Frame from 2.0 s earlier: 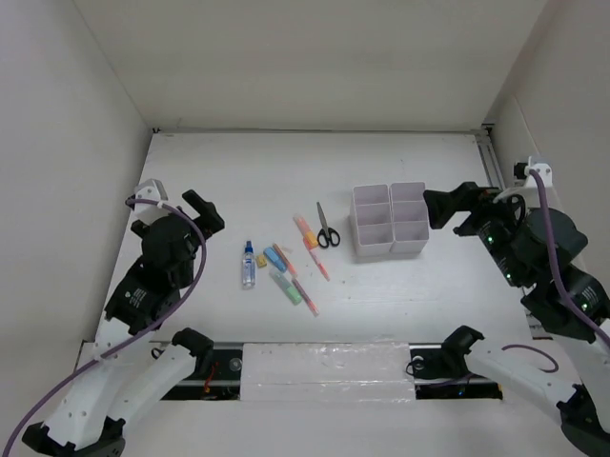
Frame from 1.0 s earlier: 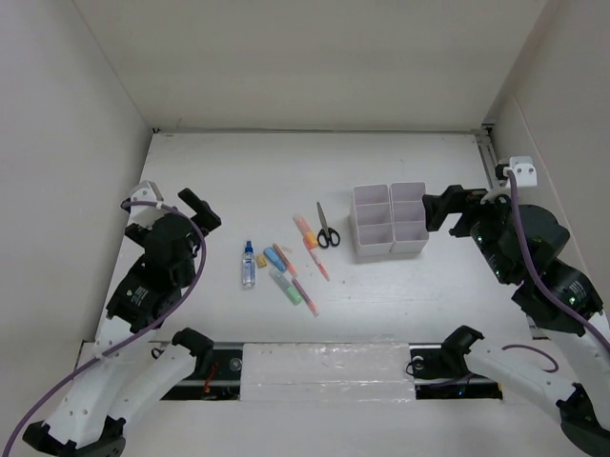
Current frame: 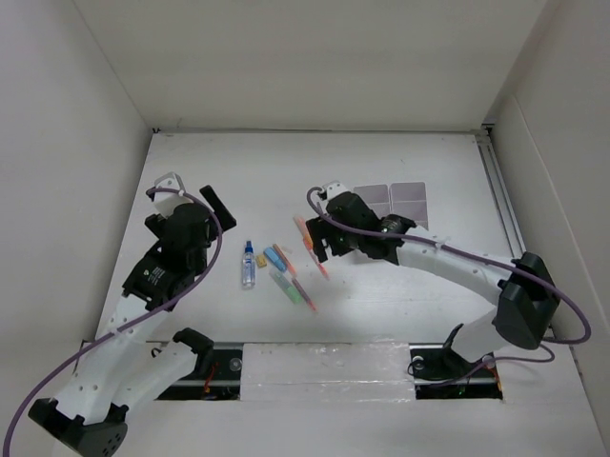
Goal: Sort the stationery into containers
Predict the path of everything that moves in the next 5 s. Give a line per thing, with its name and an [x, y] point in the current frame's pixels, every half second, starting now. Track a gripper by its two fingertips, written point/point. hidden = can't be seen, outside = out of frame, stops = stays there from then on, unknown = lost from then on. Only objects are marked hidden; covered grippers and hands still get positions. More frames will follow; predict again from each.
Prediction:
thin pink highlighter pen: [316, 260] [316, 260] [316, 260] [316, 260] [316, 260] [316, 260] hidden [390, 218] [392, 222] [392, 228] [393, 232]
robot's left gripper: [185, 224]/[221, 206] [185, 224]/[221, 206] [185, 224]/[221, 206] [186, 224]/[221, 206] [185, 224]/[220, 206] [187, 224]/[222, 206] [245, 215]/[275, 196] [274, 223]/[298, 198] [289, 230]/[311, 207] [285, 242]/[299, 227] [285, 249]/[296, 238]
robot's right gripper: [315, 250]/[341, 237] [311, 266]/[332, 255] [311, 268]/[331, 257] [312, 265]/[329, 256] [315, 261]/[321, 258] [320, 261]/[320, 261] [350, 225]/[350, 225] [391, 222]/[391, 222] [393, 225]/[393, 225] [395, 230]/[395, 230] [393, 234]/[393, 234]

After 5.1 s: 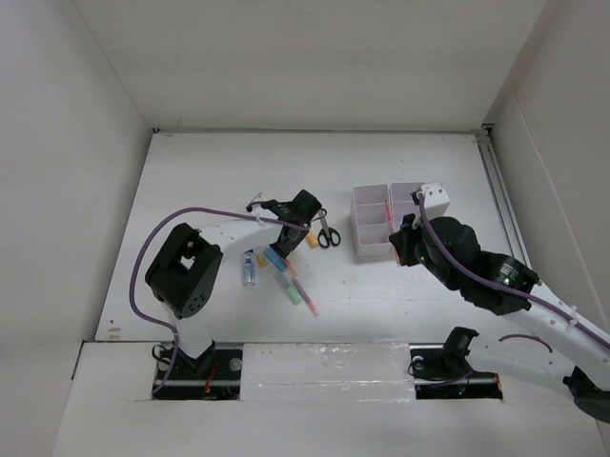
thin pink highlighter pen: [393, 232] [394, 234] [394, 234] [394, 235] [395, 232] [396, 233] [397, 235] [357, 247] [307, 255] [299, 252] [297, 248]
small clear pen cap: hidden hidden hidden hidden hidden hidden hidden hidden [277, 163] [281, 186] [280, 199]
robot's left gripper: [287, 248]/[296, 238] [287, 250]/[296, 241] [286, 250]/[293, 242] [284, 252]/[290, 244] [283, 252]/[287, 248] [284, 251]/[286, 248] [288, 246]/[289, 245] [285, 177]/[286, 177] [276, 163]/[277, 163] [283, 193]/[284, 193] [280, 197]/[281, 197]
robot's right gripper: [393, 234]/[393, 234] [394, 235]/[394, 235] [393, 235]/[393, 235] [394, 236]/[394, 236] [395, 235]/[395, 235] [396, 236]/[396, 236] [397, 236]/[397, 236] [355, 249]/[355, 249] [306, 258]/[306, 258] [297, 255]/[297, 255] [296, 251]/[296, 251]

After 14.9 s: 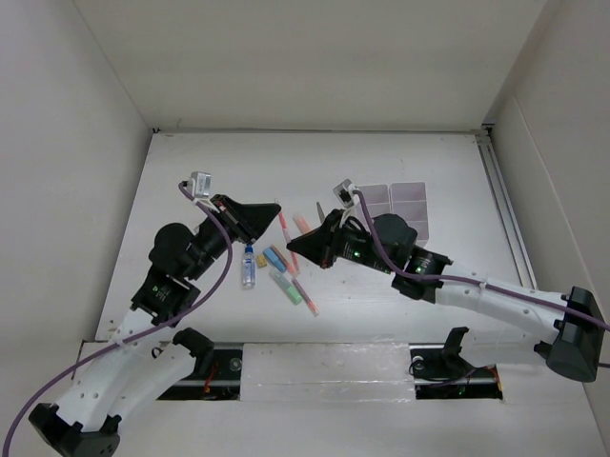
thin pink highlighter pen: [288, 241] [289, 241] [290, 242] [291, 241] [290, 240] [290, 239] [289, 239] [288, 238] [286, 230] [312, 205] [369, 163]
small clear pen cap: [277, 206] [280, 208] [280, 208] [279, 207] [280, 206] [281, 205] [281, 205] [281, 205] [282, 199] [311, 176] [372, 136]
robot's left gripper: [276, 204]/[277, 204] [280, 208]/[281, 208] [279, 208]/[280, 208] [278, 207]/[279, 207] [281, 205]/[282, 205] [281, 204]/[282, 205] [280, 204]/[281, 205] [280, 206]/[282, 207] [271, 210]/[290, 217] [247, 203]/[271, 201] [246, 221]/[276, 222]
robot's right gripper: [288, 243]/[288, 243] [289, 244]/[289, 244] [291, 242]/[291, 242] [291, 240]/[291, 240] [290, 240]/[290, 240] [289, 239]/[289, 239] [289, 238]/[289, 238] [287, 239]/[287, 239] [286, 229]/[286, 229] [308, 208]/[308, 208] [367, 167]/[367, 167]

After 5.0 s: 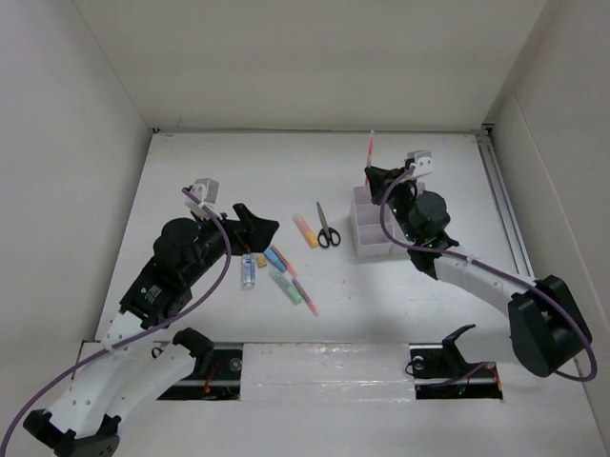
thin pink highlighter pen: [369, 163] [370, 170] [367, 174] [365, 176] [366, 179] [364, 188] [362, 197] hidden [368, 202] stops
small clear pen cap: [372, 136] [368, 145] [361, 149] [360, 152] [360, 157] [357, 173] [354, 188] hidden hidden hidden hidden
robot's left gripper: [246, 222]/[276, 222] [246, 224]/[276, 230] [249, 226]/[278, 235] [251, 227]/[280, 238] [252, 228]/[280, 240] [251, 228]/[278, 242] [251, 228]/[278, 242] [234, 223]/[265, 227] [202, 234]/[236, 217] stops
robot's right gripper: [367, 167]/[367, 167] [370, 171]/[370, 171] [366, 175]/[366, 175] [365, 177]/[365, 177] [365, 180]/[365, 180] [365, 184]/[365, 184] [361, 190]/[371, 183] [337, 196]/[351, 184] [290, 256]/[303, 246] [280, 261]/[293, 251] [286, 264]/[296, 257]

